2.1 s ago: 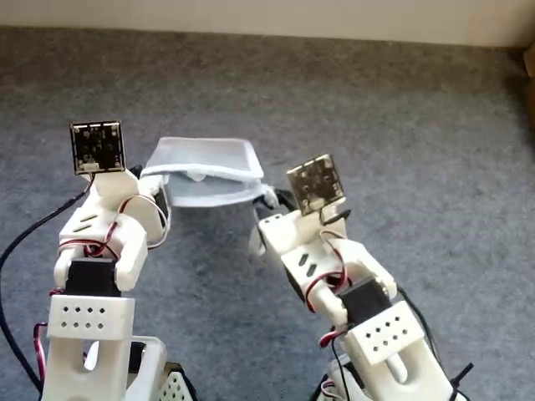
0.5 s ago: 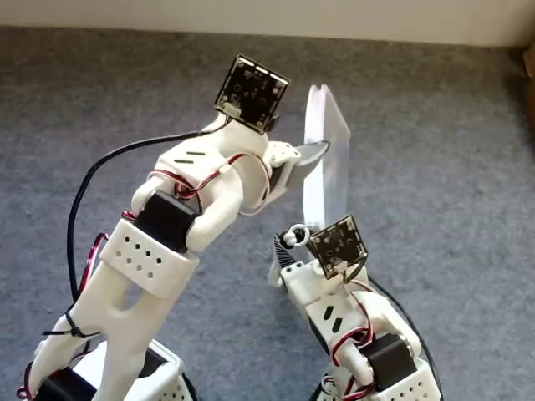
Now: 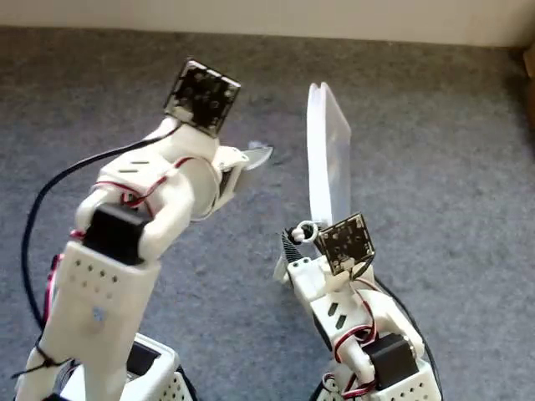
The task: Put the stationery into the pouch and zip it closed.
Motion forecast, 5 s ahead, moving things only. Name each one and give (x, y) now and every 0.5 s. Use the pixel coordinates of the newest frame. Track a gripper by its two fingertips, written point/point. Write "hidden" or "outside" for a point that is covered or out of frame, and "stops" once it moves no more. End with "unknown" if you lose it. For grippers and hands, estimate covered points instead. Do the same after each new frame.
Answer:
translucent white mesh zipper pouch: (329, 165) (316, 175) (316, 175) (330, 180) (335, 176) (341, 170) (336, 174) (330, 184) (324, 194) (319, 194) (318, 194)
left gripper: (224, 119)/(273, 147) (224, 137)/(275, 144) (246, 167)/(293, 174) (245, 189)/(285, 200) (244, 192)/(282, 210) (221, 181)/(266, 204) (196, 178)/(248, 207) (204, 190)/(260, 224) (213, 201)/(273, 241) (226, 194)/(287, 236) (234, 189)/(293, 231)
right gripper: (283, 231)/(292, 229) (277, 251)/(285, 248) (275, 251)/(283, 248) (290, 244)/(297, 242) (305, 233)/(314, 230) (319, 208)/(328, 207) (320, 192)/(329, 191) (313, 201)/(323, 199) (306, 211)/(316, 206) (299, 219)/(309, 214) (297, 219)/(307, 214)

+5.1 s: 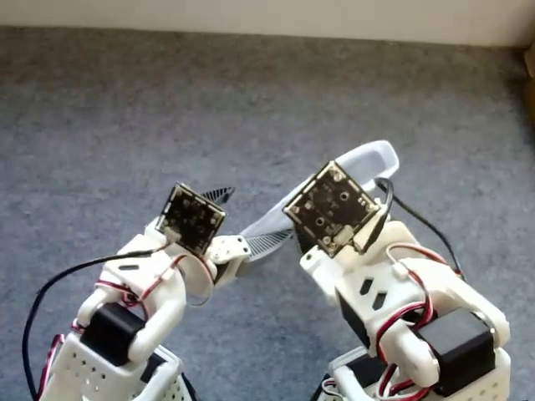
translucent white mesh zipper pouch: (318, 195) (323, 205) (317, 207) (312, 207) (312, 208) (312, 209) (312, 210) (311, 207) stops
left gripper: (235, 188)/(294, 231) (247, 183)/(294, 230) (240, 188)/(289, 236) (240, 196)/(289, 245) (250, 199)/(292, 247) (258, 201)/(293, 246) (266, 203)/(294, 245) (270, 206)/(292, 242) (273, 210)/(288, 238) stops
right gripper: (297, 218)/(307, 213) (290, 228)/(299, 223) (286, 233)/(295, 227) (285, 233)/(294, 227) (285, 234)/(294, 228) (286, 235)/(295, 230) (286, 237)/(295, 231) (284, 235)/(294, 229) stops

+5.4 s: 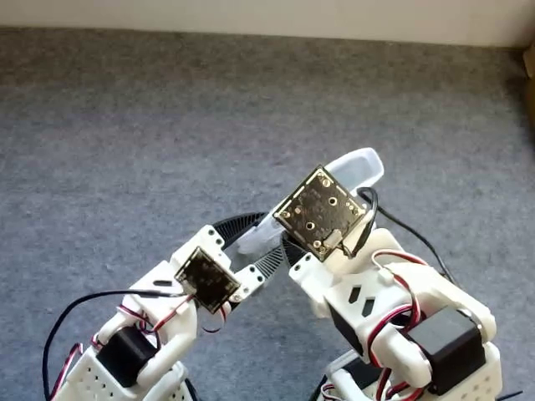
translucent white mesh zipper pouch: (310, 204) (306, 198) (297, 190) (290, 187) (290, 188) (289, 190) (292, 192) (296, 193) (298, 194) (285, 211) (289, 251)
left gripper: (269, 213)/(290, 241) (265, 210)/(281, 230) (261, 212)/(272, 224) (254, 210)/(264, 220) (255, 212)/(265, 221) (256, 214)/(266, 222) (258, 215)/(268, 223) (260, 216)/(270, 225) (260, 216)/(271, 226) (240, 210)/(282, 239) (194, 202)/(237, 228)
right gripper: (283, 231)/(292, 226) (282, 230)/(291, 224) (281, 223)/(290, 217) (287, 192)/(296, 186) (319, 165)/(329, 161) (352, 139)/(361, 135) (364, 135)/(373, 132) (371, 137)/(380, 134) (377, 139)/(386, 135) (354, 182)/(364, 179) (352, 213)/(373, 206)

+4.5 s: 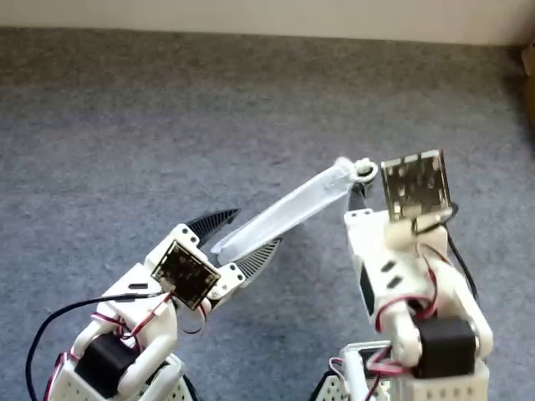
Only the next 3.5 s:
translucent white mesh zipper pouch: (285, 211) (289, 251) (293, 291) (289, 289) (286, 287) stops
left gripper: (240, 210)/(282, 239) (194, 202)/(237, 228) (147, 194)/(191, 217) (145, 206)/(178, 223) (143, 219)/(164, 228) (140, 231)/(150, 233) (146, 239)/(155, 240) (149, 243)/(157, 245)
right gripper: (354, 182)/(364, 179) (352, 213)/(373, 206) (349, 243)/(383, 233) (349, 248)/(374, 241) (349, 254)/(366, 249) (349, 259)/(357, 256) (348, 272)/(356, 270) (348, 280)/(356, 278)

